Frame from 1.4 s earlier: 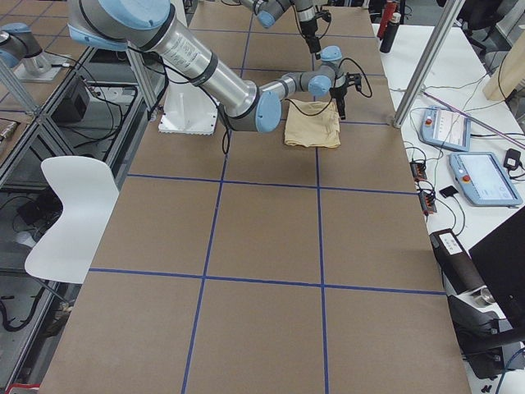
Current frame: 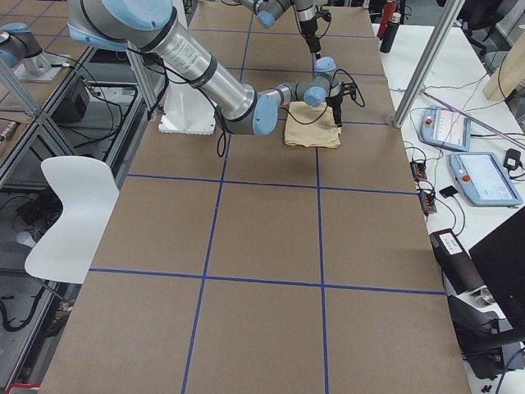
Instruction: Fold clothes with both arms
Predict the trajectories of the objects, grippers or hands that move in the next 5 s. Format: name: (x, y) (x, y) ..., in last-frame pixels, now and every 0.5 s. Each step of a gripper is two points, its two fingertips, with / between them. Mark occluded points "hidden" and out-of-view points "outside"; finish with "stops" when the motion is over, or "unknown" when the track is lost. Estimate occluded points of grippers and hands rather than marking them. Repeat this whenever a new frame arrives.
robot's left gripper: (313, 54)/(318, 60) (313, 53)/(317, 58) (309, 44)/(312, 50) (313, 25)/(315, 32) outside/(321, 8) outside/(321, 2) outside/(316, 7) outside outside outside outside/(295, 0)
robot's right gripper: (339, 114)/(339, 127) (346, 115)/(348, 128) (347, 126)/(349, 141) (348, 147)/(353, 165) (345, 183)/(356, 203) (325, 207)/(332, 231) (307, 226)/(309, 253) (303, 229)/(304, 256) (298, 237)/(297, 264) (292, 247)/(289, 275) (285, 252)/(283, 280)

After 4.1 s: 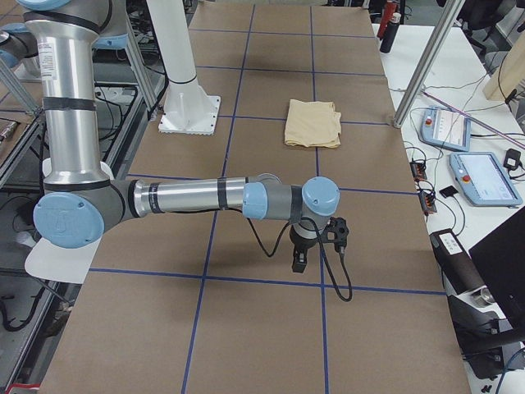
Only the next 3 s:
robot's right gripper: (297, 239)/(296, 266) (290, 248)/(287, 276) (286, 250)/(284, 278) (281, 232)/(277, 260) stops

